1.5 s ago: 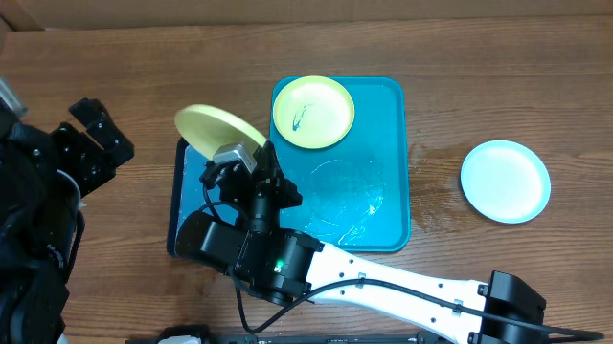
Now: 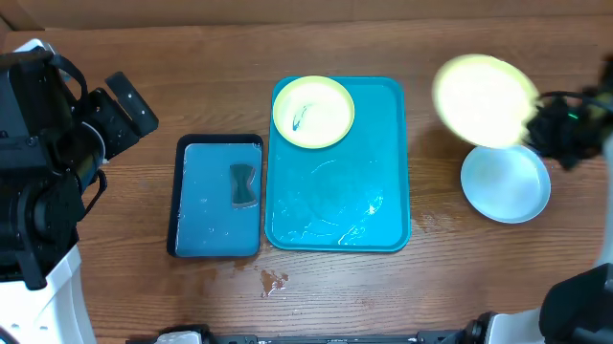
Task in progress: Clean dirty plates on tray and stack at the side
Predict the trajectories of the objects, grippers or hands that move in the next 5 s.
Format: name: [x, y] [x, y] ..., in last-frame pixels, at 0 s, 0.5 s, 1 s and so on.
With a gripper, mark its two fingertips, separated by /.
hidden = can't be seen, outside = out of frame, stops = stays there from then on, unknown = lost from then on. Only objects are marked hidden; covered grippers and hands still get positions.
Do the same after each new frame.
yellow plate: [486, 100] [495, 137] [505, 173] [507, 181] stops
yellow plate: [313, 112] [313, 112] [313, 112] [315, 113] [322, 125] [330, 161] [334, 182] [334, 187] stops
dark green sponge: [243, 185] [243, 185] [243, 185] [243, 185] [243, 185] [243, 185] [243, 185] [243, 185] [240, 186] [234, 186] [232, 198]
robot's left gripper: [75, 133]/[135, 93] [77, 133]/[137, 94] [77, 133]/[137, 95] [82, 140]/[142, 102] [88, 144]/[148, 107] [130, 151]/[190, 129] [182, 163]/[234, 151] [232, 179]/[248, 175] [243, 188]/[243, 188] [232, 181]/[233, 180] [230, 197]/[230, 197]
robot's right gripper: [526, 141]/[526, 141] [535, 203]/[541, 214] [435, 107]/[456, 116] [334, 100]/[366, 96] [364, 126]/[365, 126] [384, 154]/[385, 154] [375, 194]/[384, 196] [391, 172]/[412, 176] [394, 174]/[419, 179] [413, 167]/[437, 175] [393, 176]/[416, 182]

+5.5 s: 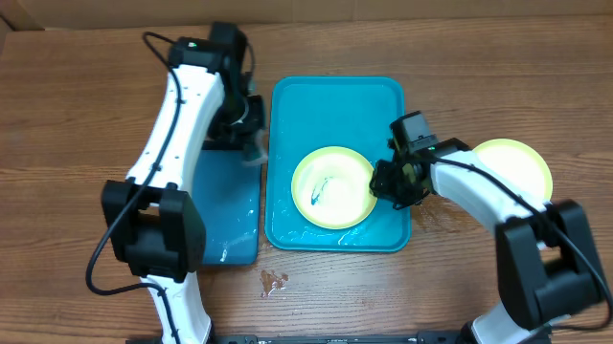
yellow plate: [334, 187] [337, 186] [336, 187] [338, 185] [339, 185] [338, 184] [341, 185] [312, 165] [281, 160] [251, 155] [226, 151]
dark green sponge: [253, 147] [332, 169] [322, 192] [321, 183] [360, 200] [302, 183] [240, 181] [222, 203] hidden hidden hidden
robot's left gripper: [255, 140]/[256, 140] [336, 164]/[336, 164] [313, 191]/[314, 191] [326, 176]/[326, 176] [366, 202]/[366, 202] [294, 181]/[295, 181] [237, 174]/[237, 174] [196, 203]/[229, 194] [135, 166]/[190, 139] [101, 183]/[162, 152] [97, 179]/[158, 147]
robot's right gripper: [374, 192]/[383, 195] [378, 197]/[379, 197] [378, 200]/[378, 200] [379, 201]/[379, 201] [379, 201]/[380, 201] [378, 200]/[379, 200] [383, 194]/[383, 194] [358, 164]/[358, 164] [289, 151]/[290, 151] [270, 146]/[271, 146] [268, 151]/[268, 151]

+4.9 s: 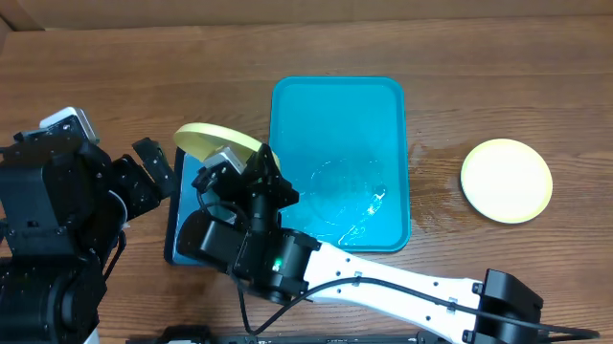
yellow plate: [226, 151] [225, 152] [224, 148] [363, 81] [483, 151] [505, 174] [506, 177] stops
robot's left gripper: [98, 179]/[159, 148] [97, 179]/[158, 147] [97, 179]/[158, 147] [97, 179]/[158, 147] [107, 173]/[167, 142] [110, 178]/[169, 148] [112, 176]/[171, 145] [118, 170]/[175, 141] [126, 164]/[182, 137] [135, 160]/[189, 134] [144, 159]/[196, 135]
robot's right gripper: [270, 149]/[270, 149] [268, 151]/[268, 151] [274, 146]/[274, 146] [381, 90]/[381, 90] [538, 189]/[538, 189] [514, 160]/[536, 185] [414, 190]/[456, 173] [430, 178]/[483, 154] [426, 221]/[477, 198] [419, 207]/[465, 188] [418, 208]/[462, 191]

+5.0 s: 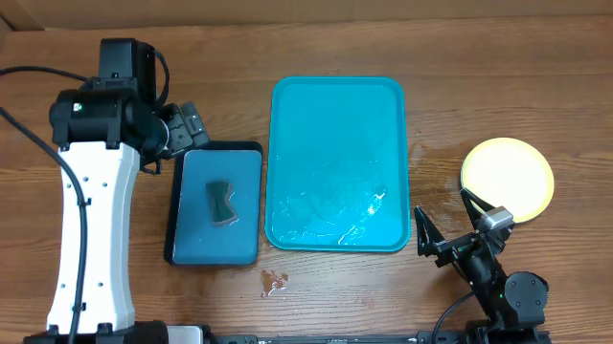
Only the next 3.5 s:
robot's left gripper: [144, 159]/[196, 135] [150, 156]/[205, 134] [115, 152]/[178, 138] [157, 191]/[210, 191] [171, 202]/[218, 197] stops

